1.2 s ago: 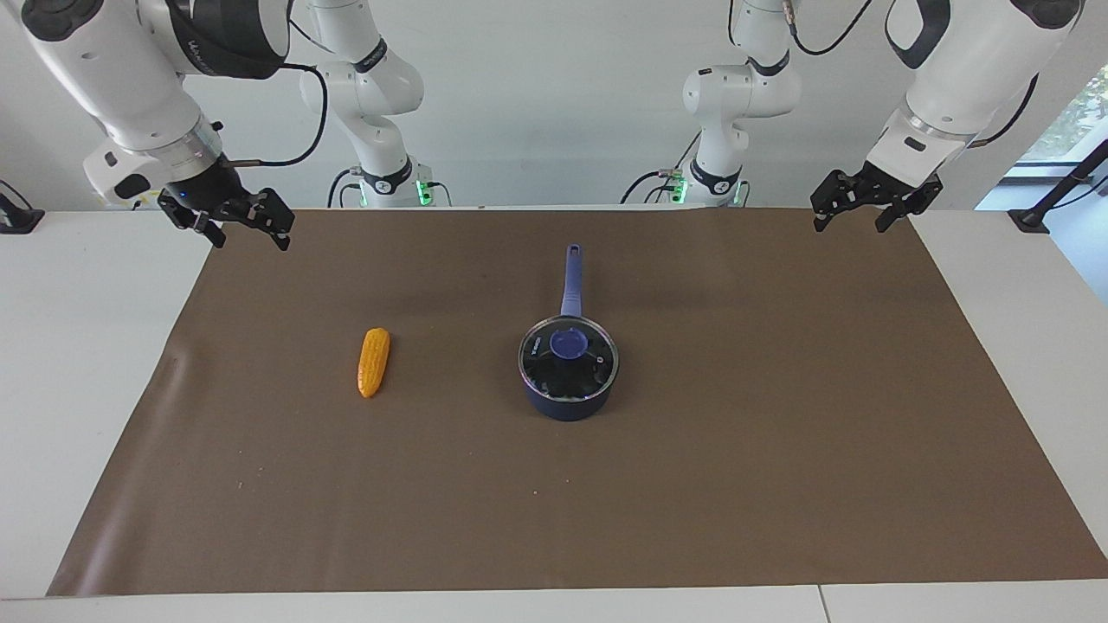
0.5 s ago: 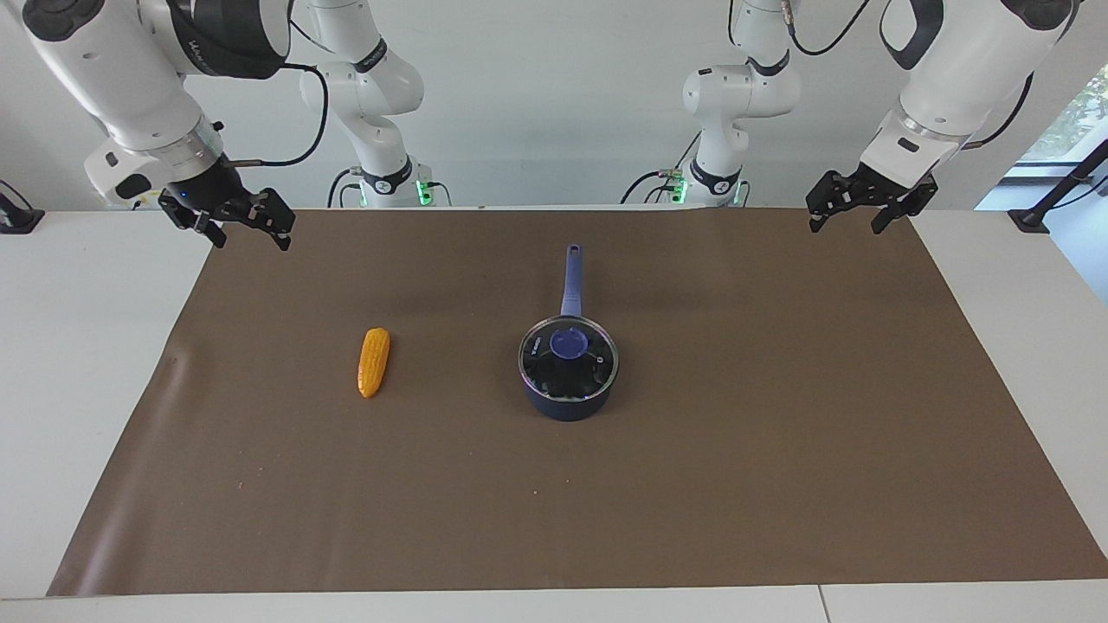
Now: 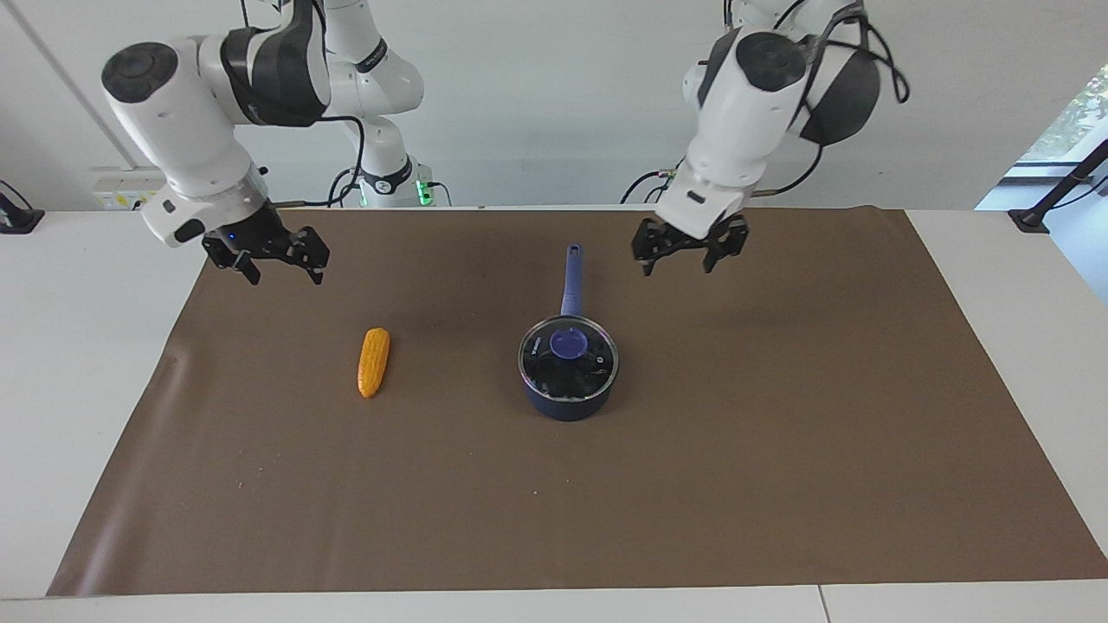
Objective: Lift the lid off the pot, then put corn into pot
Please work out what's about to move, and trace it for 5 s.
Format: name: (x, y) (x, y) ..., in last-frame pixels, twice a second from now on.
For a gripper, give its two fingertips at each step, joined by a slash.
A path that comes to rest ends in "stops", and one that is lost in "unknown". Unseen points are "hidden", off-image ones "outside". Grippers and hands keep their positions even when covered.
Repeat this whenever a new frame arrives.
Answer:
yellow corn cob: (374, 362) (374, 362) (374, 362) (374, 362) (372, 364) (367, 359) (381, 359) (394, 363) (447, 364) (565, 367) (567, 371)
glass lid with blue knob: (568, 358) (568, 358) (568, 358) (568, 358) (568, 358) (568, 358) (568, 358) (574, 349) (672, 327) (863, 320) (847, 356)
robot's left gripper: (651, 271)/(707, 268) (540, 337)/(591, 332) (540, 344)/(591, 337) (543, 353)/(593, 344) (543, 350)/(592, 341) (544, 352)/(590, 342) (550, 353)/(584, 345) (561, 329)/(597, 320) (770, 284)/(809, 277) (860, 326)/(894, 324) (836, 348)/(869, 347)
robot's right gripper: (258, 279)/(316, 279) (323, 348)/(374, 345) (342, 357)/(387, 354) (355, 357)/(392, 354) (365, 358)/(384, 356) (362, 344)/(383, 342) (379, 349)/(400, 348) (385, 349)/(407, 348) (487, 343)/(509, 342) (558, 368)/(579, 369) (556, 361)/(576, 361)

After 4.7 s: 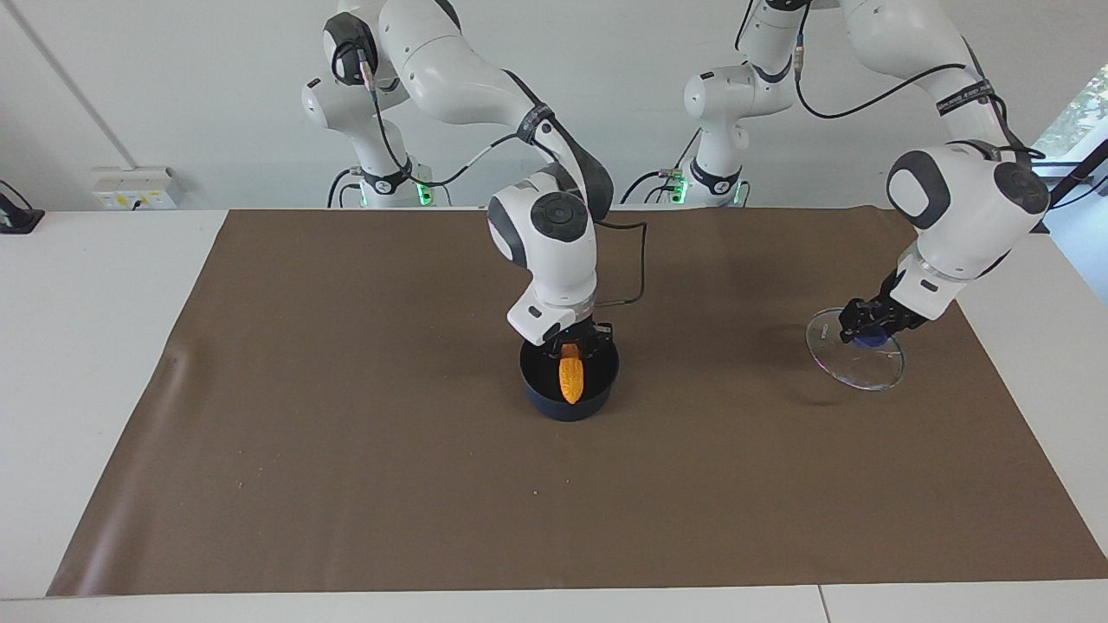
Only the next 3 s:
glass lid with blue knob: (855, 348) (842, 361) (836, 365) stops
robot's left gripper: (846, 340)/(879, 339) (833, 354)/(864, 352) (828, 358)/(859, 357) (826, 360)/(857, 359) (839, 337)/(888, 338) (850, 266)/(905, 268) (838, 246)/(895, 246)
robot's right gripper: (559, 364)/(580, 364) (554, 360)/(574, 361) (508, 355)/(560, 358) (330, 302)/(393, 306) (232, 240)/(294, 244) (222, 240)/(284, 242) (215, 240)/(277, 242)

